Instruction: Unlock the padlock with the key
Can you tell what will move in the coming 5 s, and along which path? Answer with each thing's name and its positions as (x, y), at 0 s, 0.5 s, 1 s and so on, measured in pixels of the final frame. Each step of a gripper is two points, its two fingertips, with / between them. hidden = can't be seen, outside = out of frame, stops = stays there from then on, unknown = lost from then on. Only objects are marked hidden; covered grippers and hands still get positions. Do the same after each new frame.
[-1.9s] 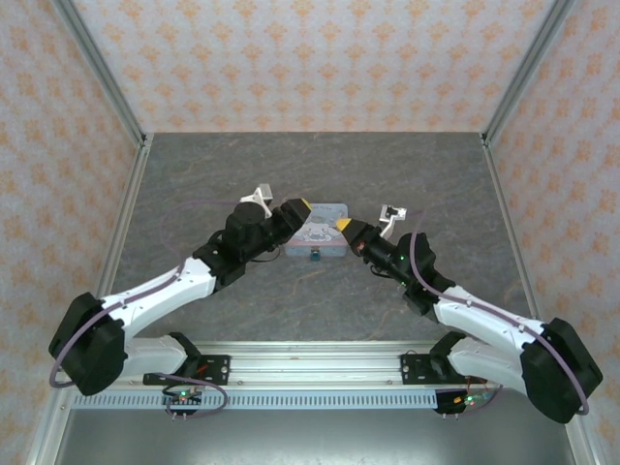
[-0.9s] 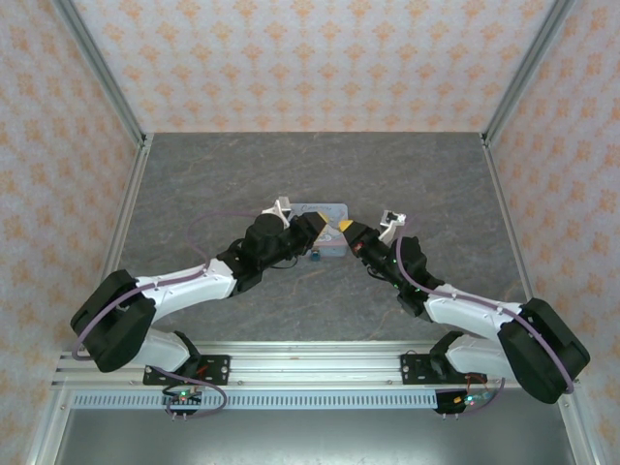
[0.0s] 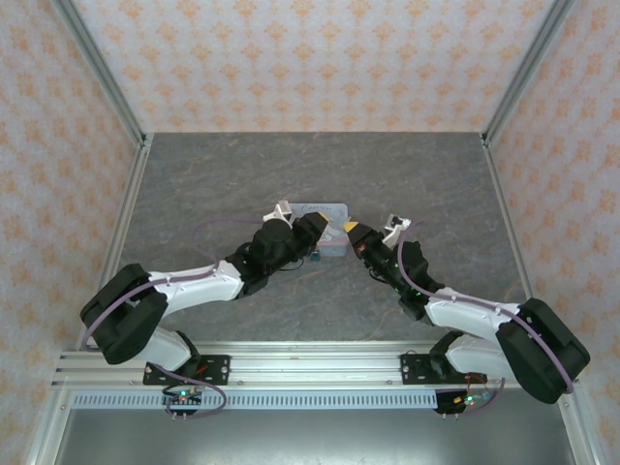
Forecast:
robot's left gripper: (324, 224)/(327, 218) (330, 226)/(333, 221) (339, 226)/(341, 222) (339, 223)/(339, 223) (328, 212)/(328, 212) (336, 215)/(336, 215) stops
robot's right gripper: (348, 225)/(348, 225) (347, 225)/(347, 225) (347, 225)/(347, 225) (352, 221)/(354, 230) (368, 236)/(371, 244) (349, 221)/(351, 227) (339, 219)/(340, 223) (340, 217)/(341, 219) (340, 217)/(340, 220) (344, 216)/(346, 224) (344, 212)/(347, 218)

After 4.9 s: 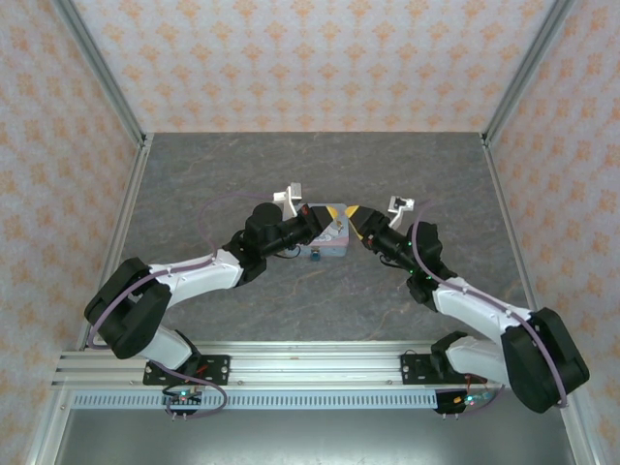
robot's right gripper: (348, 210)/(351, 217) (337, 213)/(339, 218) (337, 213)/(338, 217) (333, 218)/(335, 222) stops

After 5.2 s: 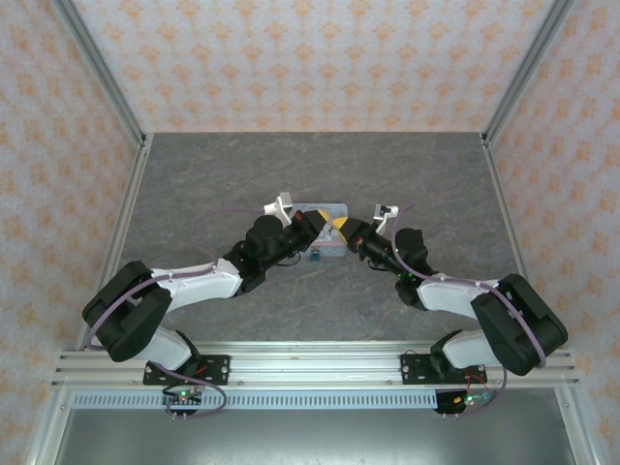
light blue cartoon tin box: (316, 229) (316, 229) (316, 229) (316, 229) (316, 229) (316, 229) (316, 229) (316, 229) (317, 221) (320, 213) (321, 209)
small metal key: (330, 224) (329, 224) (329, 224) (329, 224) (332, 223) (339, 220) (342, 216) (335, 212) (329, 206) stops
robot's left gripper: (328, 216)/(328, 216) (327, 215)/(327, 215) (328, 216)/(328, 216) (329, 216)/(329, 216) (329, 218)/(330, 217) (288, 235)/(311, 223) (299, 266)/(317, 266) (302, 266)/(317, 267) (303, 247)/(317, 247) (312, 241)/(325, 242) (319, 237)/(332, 238)
robot's right gripper: (335, 222)/(335, 222) (333, 221)/(334, 222) (333, 221)/(333, 223) (333, 222)/(333, 222) (335, 223)/(335, 223) (347, 220)/(347, 220) (345, 206)/(345, 206) (339, 210)/(339, 210) (334, 204)/(334, 204) stops

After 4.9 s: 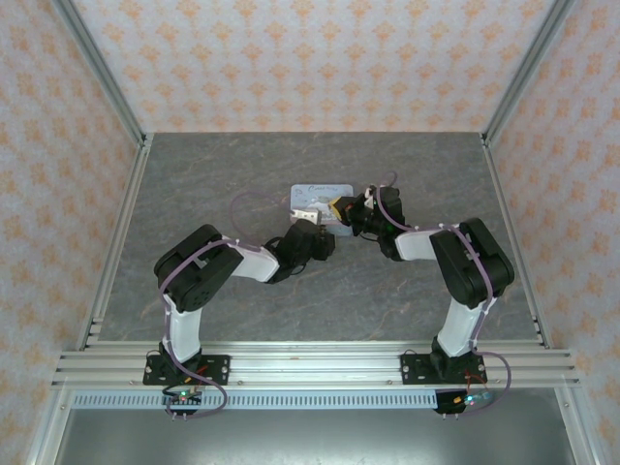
light blue cartoon tin box: (322, 209) (321, 208) (323, 206) (325, 203) (325, 202) (325, 202) (325, 202) (325, 202) (322, 206) (313, 216) (314, 223)
small teal padlock: hidden hidden hidden hidden hidden hidden hidden (325, 227) (321, 229) (311, 234) (315, 238)
small metal key: (325, 203) (325, 203) (325, 203) (325, 203) (325, 203) (325, 203) (325, 203) (325, 203) (328, 214) (334, 242) (334, 257)
robot's left gripper: (318, 237)/(331, 238) (325, 236)/(337, 236) (326, 232)/(338, 230) (327, 229)/(335, 225) (331, 231)/(339, 226) (330, 230)/(337, 224) (329, 230)/(333, 226) (331, 228)/(333, 227) (323, 236)/(324, 235) (314, 241)/(315, 240) (317, 245)/(318, 244)
robot's right gripper: (332, 204)/(332, 204) (332, 204)/(332, 204) (332, 205)/(332, 205) (331, 204)/(331, 204) (332, 204)/(332, 204) (332, 205)/(332, 205) (332, 204)/(332, 204) (332, 204)/(332, 204) (337, 207)/(337, 207) (344, 242)/(344, 242) (339, 263)/(339, 263)

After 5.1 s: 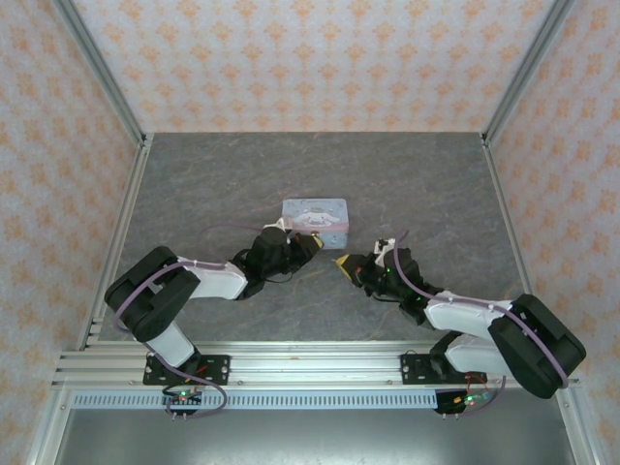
small metal key: (333, 260) (335, 254) (332, 248) (328, 243) (326, 241) stops
robot's right gripper: (340, 262)/(340, 262) (342, 256)/(342, 256) (339, 250)/(339, 250) (335, 245)/(335, 245) (333, 242)/(333, 242) (333, 243)/(333, 243) (332, 244)/(332, 244) (331, 242)/(331, 242) stops

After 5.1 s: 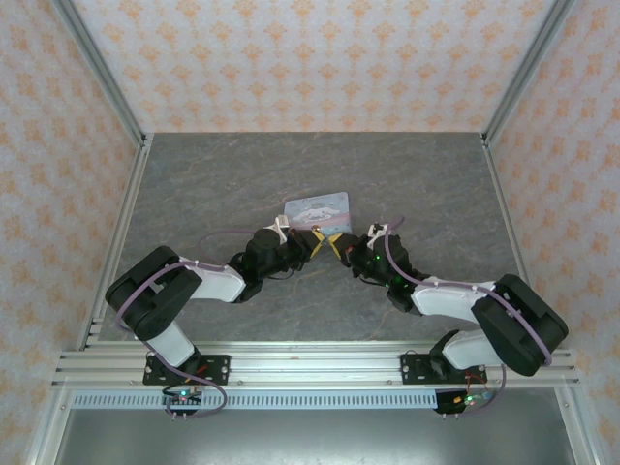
light blue cartoon tin box: (318, 219) (318, 220) (318, 220) (318, 220) (317, 219) (316, 218) (315, 218) (314, 224) (309, 222) (305, 221) (302, 220)
small teal padlock: (320, 233) (320, 233) (320, 233) (319, 233) (319, 233) (318, 232) (317, 228) (315, 228) (312, 228) (309, 228) (307, 228)
robot's left gripper: (321, 239)/(322, 238) (321, 240)/(322, 239) (321, 241)/(322, 240) (321, 241)/(322, 240) (321, 240)/(322, 239) (321, 240)/(321, 238) (320, 236)/(320, 234) (316, 233)/(317, 232) (314, 235)/(314, 234) stops
robot's right gripper: (332, 239)/(332, 239) (339, 247)/(339, 247) (335, 246)/(335, 246) (333, 246)/(333, 246) (332, 244)/(332, 244) (331, 243)/(331, 243) (331, 238)/(331, 238) (326, 236)/(326, 236) (324, 238)/(324, 238) (320, 238)/(320, 238) (319, 234)/(319, 234)

